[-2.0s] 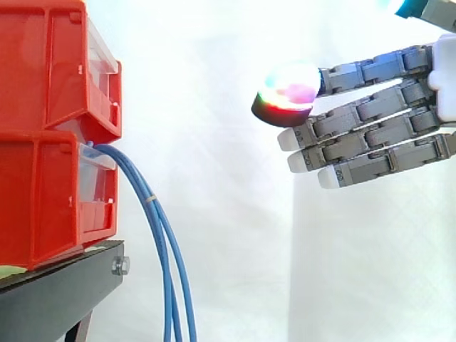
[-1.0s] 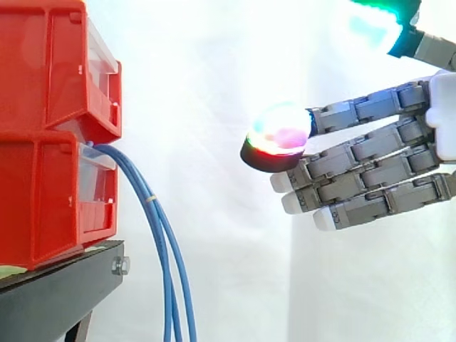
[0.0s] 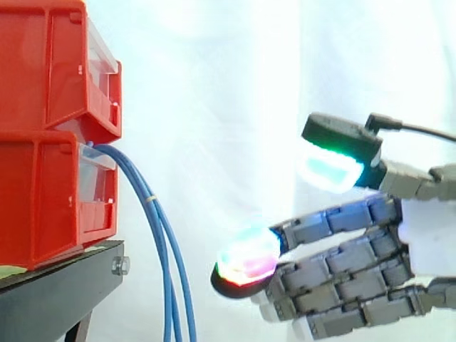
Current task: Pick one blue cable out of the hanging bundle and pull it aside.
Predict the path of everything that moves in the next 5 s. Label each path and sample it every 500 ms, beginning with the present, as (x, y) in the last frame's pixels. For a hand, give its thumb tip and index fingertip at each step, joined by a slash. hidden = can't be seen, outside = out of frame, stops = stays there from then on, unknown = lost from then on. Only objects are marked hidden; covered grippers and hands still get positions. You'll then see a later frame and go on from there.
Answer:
blue cable: (164, 222) (164, 222) (164, 222) (164, 222) (164, 222) (163, 221) (170, 217) (180, 209) (186, 206) (192, 202) (199, 197)
tied blue cable bundle: (157, 227) (157, 227) (157, 227) (157, 227) (157, 227) (155, 224) (163, 221) (174, 214) (180, 211) (187, 207) (195, 201)
five-fingered robot hand: (304, 160)/(224, 259) (284, 213)/(212, 300) (253, 242)/(181, 324) (219, 206)/(140, 291) (204, 184)/(125, 273) (194, 171)/(114, 262) (190, 162)/(115, 250) (181, 147)/(118, 227) (179, 143)/(122, 216) (172, 146)/(130, 205) (163, 139)/(134, 187)

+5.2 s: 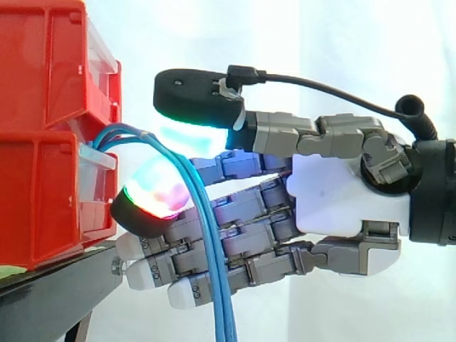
blue cable: (202, 194) (209, 192) (229, 194) (225, 193) (210, 190) (217, 189) (225, 186) (224, 183) (223, 185) (242, 175) (233, 179)
tied blue cable bundle: (197, 199) (205, 196) (216, 199) (209, 199) (201, 196) (206, 195) (205, 193) (208, 191) (207, 192) (219, 190) (210, 192)
five-fingered robot hand: (160, 133)/(135, 178) (164, 128)/(142, 171) (171, 138)/(157, 176) (171, 138)/(157, 175) (172, 135)/(151, 175) (170, 133)/(154, 168) (173, 126)/(157, 161) (176, 111)/(157, 158) (172, 124)/(157, 159) (178, 122)/(168, 153) (184, 131)/(165, 156)

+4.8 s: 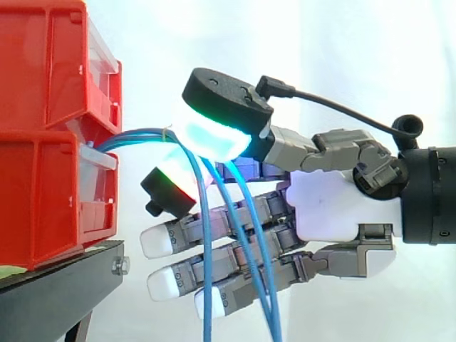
blue cable: (238, 177) (226, 182) (229, 187) (231, 189) (238, 187) (247, 181) (256, 176) (259, 175) (259, 175) (261, 177) (281, 145)
tied blue cable bundle: (210, 192) (210, 192) (214, 192) (217, 194) (206, 201) (188, 211) (169, 221) stops
five-fingered robot hand: (182, 130)/(169, 155) (187, 133)/(160, 157) (185, 130)/(167, 167) (191, 139)/(173, 174) (201, 151)/(181, 176) (213, 167)/(191, 173) (226, 183)/(201, 169) (223, 158)/(201, 167) (216, 123)/(199, 165) (219, 141)/(205, 165) (229, 86)/(219, 136)

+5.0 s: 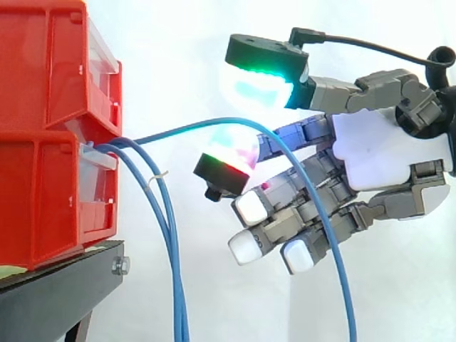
blue cable: (281, 145) (274, 143) (279, 184) (296, 188) (302, 168) (295, 149) (294, 145) stops
tied blue cable bundle: (168, 222) (168, 222) (155, 227) (157, 227) (144, 227) stops
five-fingered robot hand: (229, 86)/(219, 136) (228, 108)/(223, 139) (260, 164)/(257, 195) (326, 175)/(321, 209) (308, 154)/(296, 183) (299, 137)/(285, 163) (297, 134)/(283, 160) stops

